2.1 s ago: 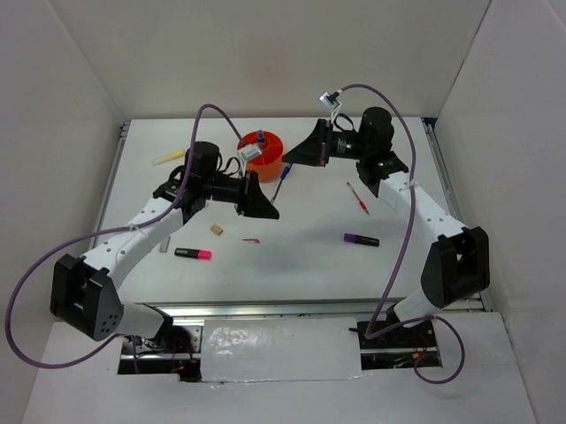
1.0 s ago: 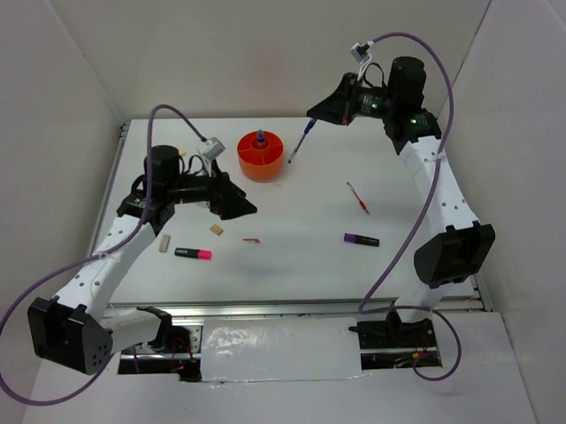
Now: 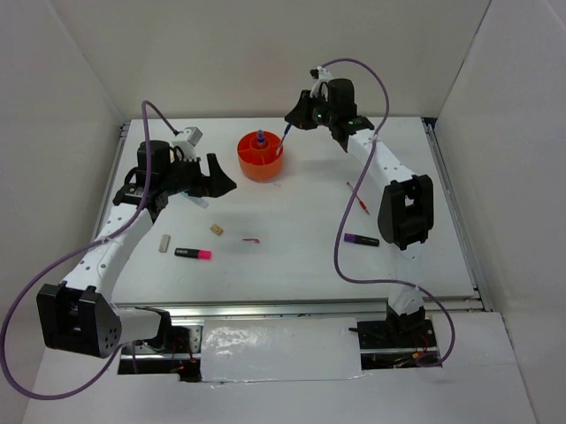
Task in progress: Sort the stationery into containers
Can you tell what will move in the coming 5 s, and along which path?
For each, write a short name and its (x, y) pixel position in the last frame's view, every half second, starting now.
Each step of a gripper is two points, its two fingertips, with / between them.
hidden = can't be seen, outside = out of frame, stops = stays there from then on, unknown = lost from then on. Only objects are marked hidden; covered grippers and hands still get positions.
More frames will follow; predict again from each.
red pen cap: (251, 240) (251, 240) (251, 240) (251, 240) (251, 240) (251, 240) (251, 240) (252, 240) (256, 237) (263, 229) (275, 213)
robot's left gripper: (214, 182)/(235, 184) (212, 181)/(234, 183) (211, 181)/(233, 183) (245, 212)/(254, 224) (247, 235)/(250, 245) (244, 237)/(246, 243) (244, 236)/(246, 242) (247, 238)/(248, 241) (250, 240)/(250, 240) (261, 230)/(261, 230) (270, 217)/(270, 217)
robot's right gripper: (286, 119)/(287, 119) (279, 127)/(281, 127) (277, 133)/(288, 132) (348, 148)/(357, 148) (344, 175)/(352, 176) (344, 176)/(350, 176) (343, 177)/(350, 178) (344, 178)/(350, 178) (344, 180)/(349, 180) (337, 197)/(344, 192) (306, 195)/(312, 197)

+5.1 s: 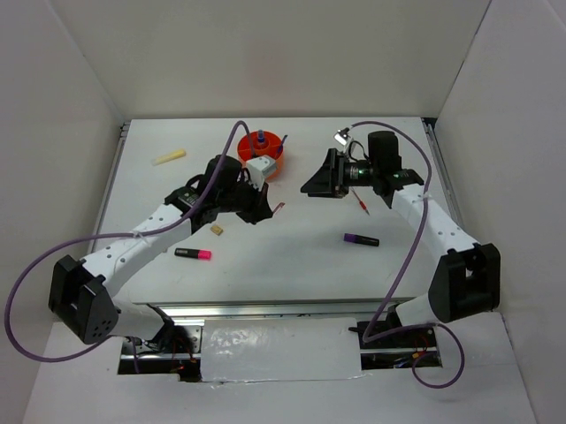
red pen: (358, 198) (358, 198) (358, 198) (358, 198) (358, 198) (358, 198) (358, 198) (358, 198) (357, 199) (352, 201) (329, 200)
red pen cap: (278, 208) (282, 205) (286, 202) (287, 201) (286, 201) (279, 204) (274, 203) (273, 204) (273, 204) (271, 202) (261, 195)
robot's left gripper: (272, 214)/(272, 214) (278, 209)/(278, 209) (281, 207)/(281, 207) (282, 206)/(282, 206) (281, 211)/(281, 211) (273, 211)/(273, 211) (269, 210)/(269, 210) (268, 211)/(268, 211) (268, 211)/(268, 211) (268, 211)/(268, 211) (254, 200)/(254, 200)
robot's right gripper: (301, 189)/(307, 193) (285, 192)/(292, 198) (278, 193)/(283, 197) (278, 193)/(282, 197) (316, 168)/(323, 172) (355, 181)/(362, 181) (359, 191)/(365, 190) (354, 195)/(361, 194) (351, 195)/(355, 194) (354, 200)/(357, 199) (322, 196)/(323, 196)

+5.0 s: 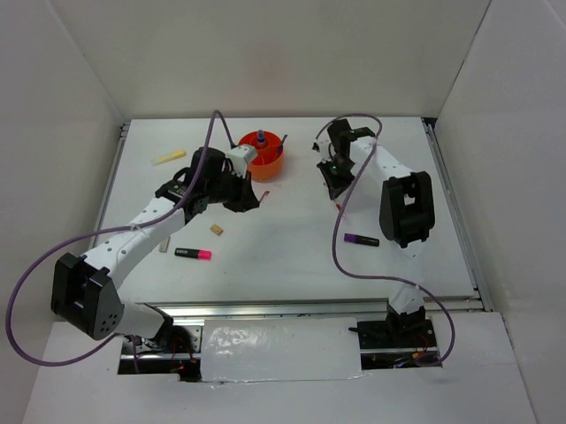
red pen: (334, 199) (292, 227) (289, 246) stops
red pen cap: (264, 197) (241, 187) (238, 190) (245, 193) (254, 194) (262, 193) (268, 191) (268, 190) (296, 182) (349, 172) (361, 179)
robot's left gripper: (259, 203)/(259, 203) (236, 195)/(236, 195) (234, 195)/(234, 195) (235, 196)/(235, 196) (255, 204)/(255, 204) (264, 199)/(264, 199) (265, 198)/(265, 198) (266, 198)/(266, 198) (259, 199)/(276, 205) (293, 227)/(290, 243) (287, 236)/(281, 247)
robot's right gripper: (332, 199)/(333, 198) (287, 236)/(288, 235) (283, 243)/(289, 239) (277, 209)/(287, 205) (266, 184)/(273, 187) (258, 187)/(266, 191) (257, 189)/(262, 192) (258, 190)/(259, 191) (267, 184)/(268, 185) (351, 169)/(352, 170) (356, 171)/(357, 172)

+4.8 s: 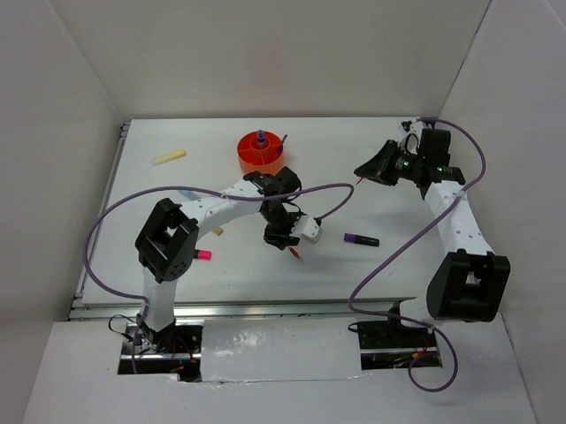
red pen: (288, 246) (287, 245) (287, 245) (281, 237) (287, 229) (289, 217) (289, 213) (289, 209) stops
red pen cap: (361, 179) (361, 179) (361, 179) (352, 176) (317, 168) (307, 171) (303, 174) stops
robot's left gripper: (289, 239)/(284, 251) (285, 238)/(279, 247) (283, 240)/(280, 244) (273, 251)/(273, 251) (283, 234)/(283, 234) (286, 224)/(286, 224) (286, 221)/(286, 221) (287, 216)/(287, 216) stops
robot's right gripper: (356, 171)/(357, 172) (356, 172)/(357, 173) (356, 172)/(357, 173) (353, 167)/(354, 168) (307, 160)/(308, 161) (298, 161)/(298, 161) (292, 166)/(293, 166) stops

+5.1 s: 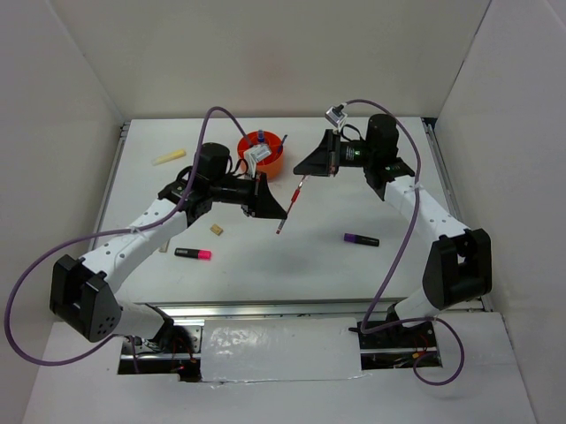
red pen cap: (304, 178) (301, 180) (301, 179) (301, 177) (302, 174) (302, 175) (302, 176) (302, 177) (298, 182) (292, 189) (289, 192)
robot's right gripper: (293, 169)/(293, 170) (291, 172)/(291, 172) (291, 171)/(291, 171) (292, 166)/(293, 167) (293, 164)/(293, 165) (292, 168)/(292, 168) (291, 169)/(291, 169) (291, 167)/(291, 168) (287, 177)/(287, 177) (280, 182)/(281, 182) (279, 185)/(279, 185)

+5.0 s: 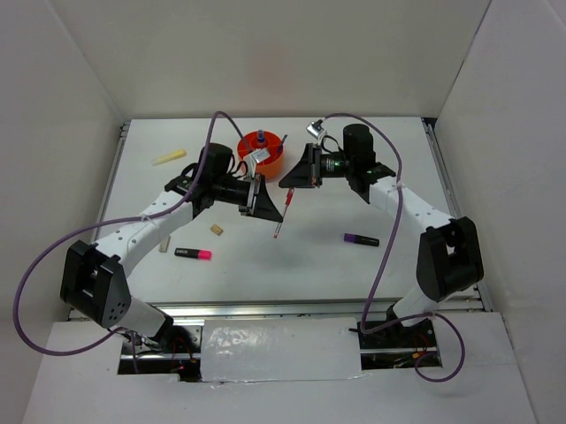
red pen: (285, 211) (281, 218) (286, 212) (289, 202) (290, 200) (288, 198) (286, 196) (285, 197) (283, 195) (284, 192) (292, 183)
red pen cap: (289, 192) (286, 199) (291, 194) (295, 183) (296, 181) (294, 179) (291, 178) (289, 178) (288, 177) (290, 174) (300, 165)
robot's left gripper: (282, 218)/(282, 218) (280, 209)/(286, 209) (272, 216)/(281, 220) (282, 230)/(289, 233) (286, 229)/(287, 230) (284, 227)/(285, 227) (284, 226)/(285, 226) (282, 226)/(283, 226) (279, 224)/(280, 224) (280, 219)/(281, 219) (284, 210)/(286, 212)
robot's right gripper: (279, 185)/(279, 185) (275, 192)/(276, 192) (284, 186)/(284, 186) (285, 175)/(285, 176) (285, 173)/(285, 174) (281, 171)/(281, 171) (279, 170)/(280, 170) (277, 171)/(278, 171) (276, 170)/(277, 170) (279, 165)/(280, 166) (289, 156)/(290, 157)

